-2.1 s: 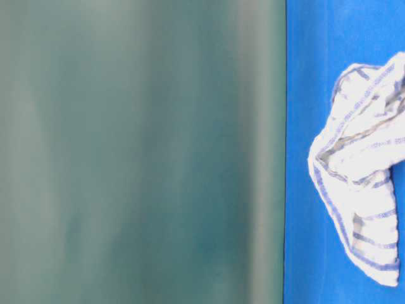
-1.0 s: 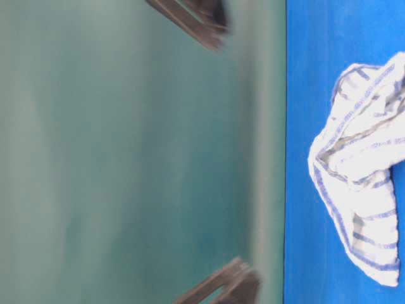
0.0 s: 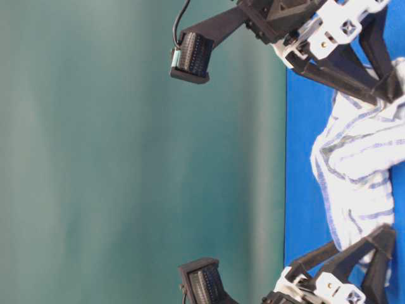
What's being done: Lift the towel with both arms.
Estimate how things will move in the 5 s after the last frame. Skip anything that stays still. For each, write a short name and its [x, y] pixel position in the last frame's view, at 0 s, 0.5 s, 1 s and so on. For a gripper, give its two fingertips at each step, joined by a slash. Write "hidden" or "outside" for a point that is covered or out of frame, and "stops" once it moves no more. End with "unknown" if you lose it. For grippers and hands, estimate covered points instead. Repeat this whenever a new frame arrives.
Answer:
white towel with blue stripes: [364, 165] [366, 162] [279, 174] [123, 158] [54, 171] [75, 171] [378, 155] [378, 155] [378, 155] [380, 158] [380, 160]
left gripper: [380, 232]/[392, 229] [378, 241]/[385, 243] [185, 254]/[193, 257] [3, 280]/[6, 283] outside outside outside [178, 237]/[187, 245] [310, 251]/[341, 262] [371, 249]/[398, 264] [381, 252]/[399, 261]
right gripper: [377, 102]/[395, 98] [370, 98]/[377, 96] [197, 106]/[202, 103] [0, 99]/[3, 95] outside outside outside [178, 98]/[186, 93] [311, 119]/[319, 114] [388, 128]/[392, 122] [402, 133]/[404, 128]

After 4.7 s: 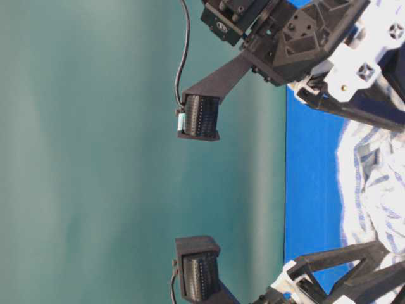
white towel with blue stripes: [381, 160] [380, 160] [358, 177] [218, 187] [134, 180] [95, 175] [189, 172] [289, 173] [362, 177] [375, 177] [375, 177]
left gripper: [383, 247]/[404, 263] [380, 254]/[396, 260] [322, 263]/[329, 267] [82, 287]/[87, 291] outside outside outside outside [217, 228]/[236, 246] [317, 220]/[336, 237] [391, 211]/[404, 226]
right gripper: [404, 130]/[404, 123] [401, 135]/[404, 130] [341, 143]/[347, 139] [132, 130]/[138, 127] outside outside outside outside [223, 92]/[230, 87] [321, 87]/[329, 80] [399, 85]/[404, 80]

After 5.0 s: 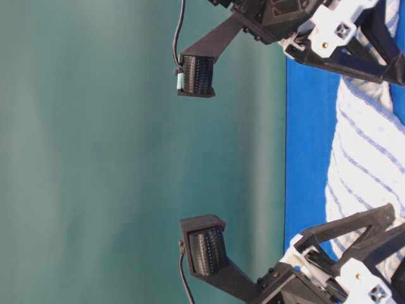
white towel with blue stripes: [375, 177] [373, 175] [316, 182] [209, 196] [101, 211] [53, 217] [171, 208] [336, 193] [377, 189] stops
left gripper: [392, 210]/[404, 225] [398, 223]/[404, 229] outside outside outside outside outside outside outside [251, 253]/[273, 266] [347, 259]/[358, 276]
right gripper: [401, 85]/[404, 80] [390, 86]/[396, 82] outside outside outside outside outside outside outside [251, 88]/[259, 81] [347, 88]/[350, 79]

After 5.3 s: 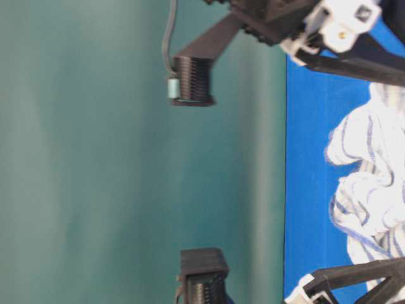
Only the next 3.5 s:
white towel with blue stripes: [378, 189] [358, 182] [337, 174] [262, 175] [150, 182] [74, 186] [143, 183] [187, 181]
left gripper: [404, 262]/[404, 285] [346, 260]/[349, 275] [287, 259]/[293, 266] outside outside outside outside outside
right gripper: [404, 87]/[404, 77] [344, 93]/[347, 85] [283, 98]/[289, 93] outside outside outside outside outside

